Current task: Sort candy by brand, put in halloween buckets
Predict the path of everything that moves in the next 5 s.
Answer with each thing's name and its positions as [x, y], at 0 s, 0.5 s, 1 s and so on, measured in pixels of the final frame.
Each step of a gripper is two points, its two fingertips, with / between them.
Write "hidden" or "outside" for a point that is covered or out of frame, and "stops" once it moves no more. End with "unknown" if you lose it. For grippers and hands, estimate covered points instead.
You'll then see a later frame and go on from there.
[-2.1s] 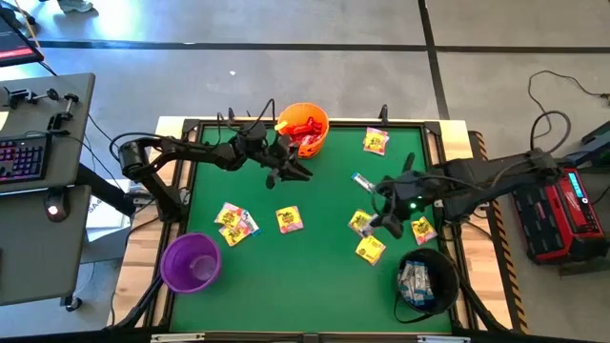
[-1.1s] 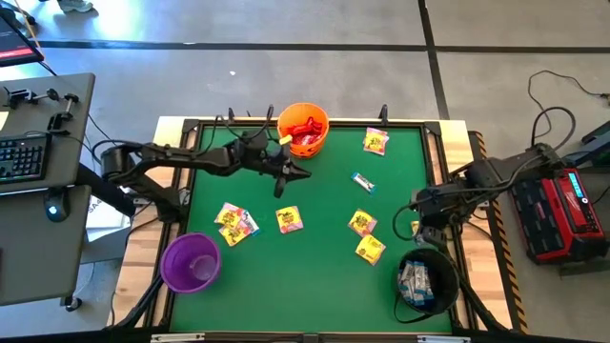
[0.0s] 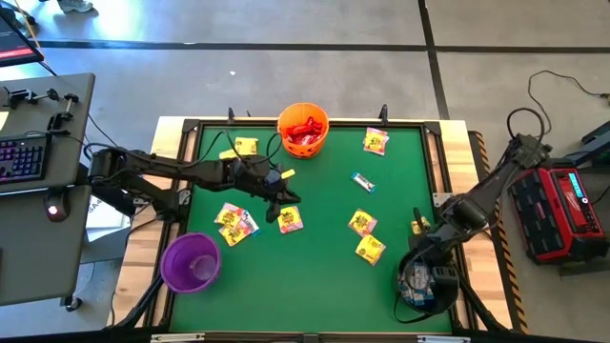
blue and white candy bar: [251, 223] [251, 223] [251, 223] hidden hidden hidden hidden hidden [330, 194] [338, 185] [346, 175]
robot's left gripper: [301, 200]/[301, 201] [291, 213]/[291, 214] [273, 223]/[273, 228] [260, 226]/[258, 236] [258, 226]/[256, 236] [257, 227]/[256, 231] [267, 226]/[267, 226] [294, 212]/[294, 212] [334, 186]/[334, 186] [346, 160]/[346, 160] [350, 152]/[350, 152]
robot's right gripper: [429, 273]/[429, 272] [426, 277]/[424, 270] [424, 273]/[420, 263] [422, 264]/[419, 253] [416, 257]/[413, 247] [413, 256]/[411, 246] [415, 252]/[413, 242] [398, 220]/[401, 210] [374, 192]/[379, 182] [355, 178]/[363, 163] [344, 168]/[355, 153]

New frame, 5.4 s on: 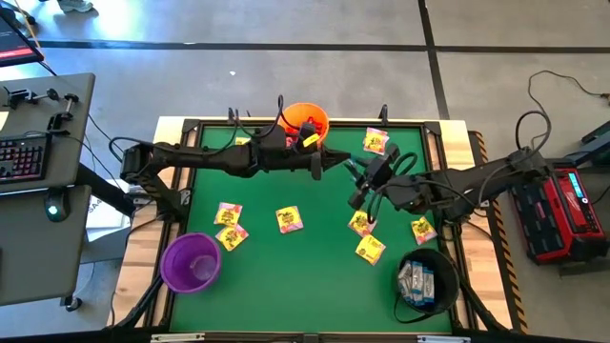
blue and white candy bar: [353, 167] [357, 168] [378, 190] [411, 222] [416, 248] [412, 271] [410, 277] stops
robot's right gripper: [345, 162]/[350, 157] [347, 166]/[348, 165] [368, 190]/[368, 189] [417, 231]/[417, 230] [422, 267]/[423, 266] [421, 277]/[421, 276] [421, 283]/[422, 279] [428, 283]/[428, 272] [407, 229]/[410, 220] [374, 206]/[377, 202] [357, 182]/[365, 174]

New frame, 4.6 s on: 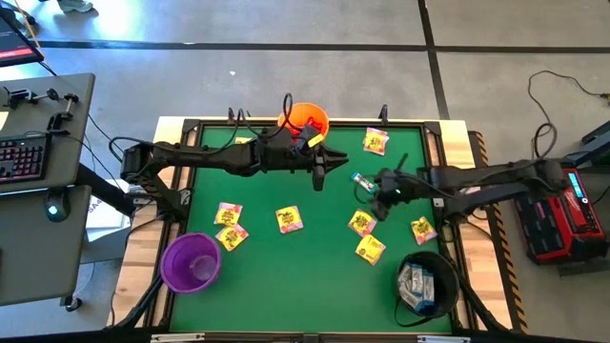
robot's right gripper: [370, 200]/[373, 196] [355, 180]/[363, 173] [352, 179]/[358, 173] [353, 173]/[354, 172] [355, 165]/[355, 165] [370, 156]/[370, 156] [362, 171]/[370, 170] [355, 186]/[364, 185] [356, 183]/[359, 182] [362, 185]/[362, 185] [352, 182]/[357, 179]

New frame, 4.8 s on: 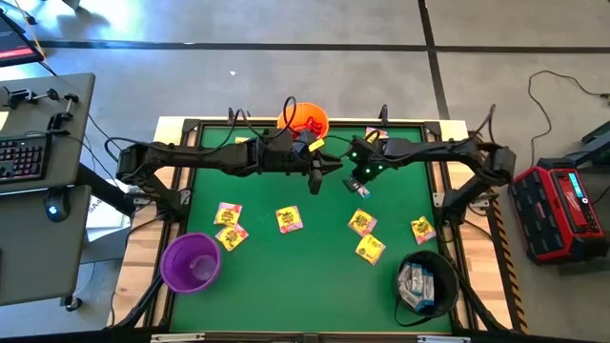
blue and white candy bar: [360, 189] [359, 190] [357, 192] [349, 201] [349, 201] [349, 202] [353, 200] [369, 199] [399, 220] [425, 256] [434, 274]
robot's right gripper: [356, 179]/[356, 179] [348, 182]/[359, 175] [350, 181]/[351, 180] [353, 185]/[354, 185] [352, 193]/[356, 186] [353, 198]/[355, 193] [359, 195]/[359, 195] [369, 188]/[369, 188] [403, 212]/[403, 212] [433, 251]/[433, 251] [438, 271]/[438, 271]

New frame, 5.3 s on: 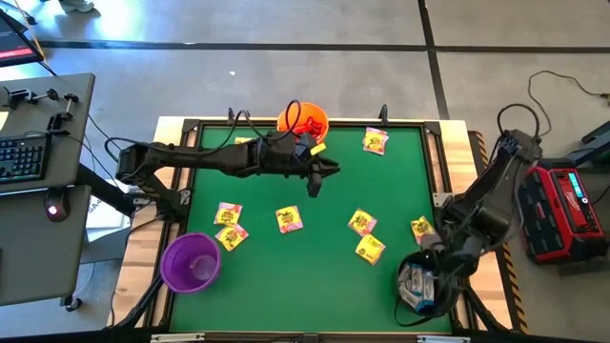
yellow and pink candy packet: [423, 230] [423, 230] [423, 230] [423, 230] [423, 230] [423, 230] [423, 231] [423, 232] [390, 212] [349, 188] [337, 188]
robot's left gripper: [338, 165]/[340, 169] [337, 167]/[338, 170] [337, 167]/[337, 167] [338, 165]/[338, 165] [338, 172]/[338, 172] [338, 169]/[338, 169] [334, 172]/[334, 172] [330, 176]/[330, 176] [326, 172]/[326, 172] [328, 174]/[329, 179] [324, 180]/[325, 192]
robot's right gripper: [435, 274]/[435, 274] [426, 283]/[426, 283] [427, 288]/[427, 277] [424, 242]/[425, 237] [424, 230]/[424, 228] [414, 230]/[417, 221] [415, 231]/[417, 221] [418, 229]/[418, 227] [388, 214]/[388, 214] [359, 183]/[359, 183] [345, 180]/[345, 180]

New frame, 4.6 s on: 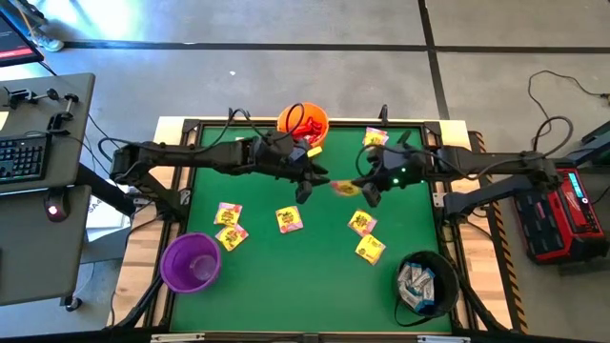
yellow and pink candy packet: [345, 188] [335, 188] [334, 190] [307, 203] [227, 251] [197, 252] [198, 254] [200, 258] [201, 262] stops
robot's left gripper: [328, 173]/[329, 180] [323, 180]/[324, 193] [322, 186]/[322, 187] [296, 199]/[296, 200] [220, 242]/[220, 242] [186, 246]/[186, 246] [189, 249]/[189, 249] [192, 254]/[192, 254] [193, 255]/[193, 255] [195, 252]/[196, 259] [196, 230]/[197, 239]
robot's right gripper: [355, 183]/[355, 183] [343, 180]/[343, 180] [341, 183]/[341, 183] [344, 184]/[347, 178] [345, 175]/[349, 168] stops

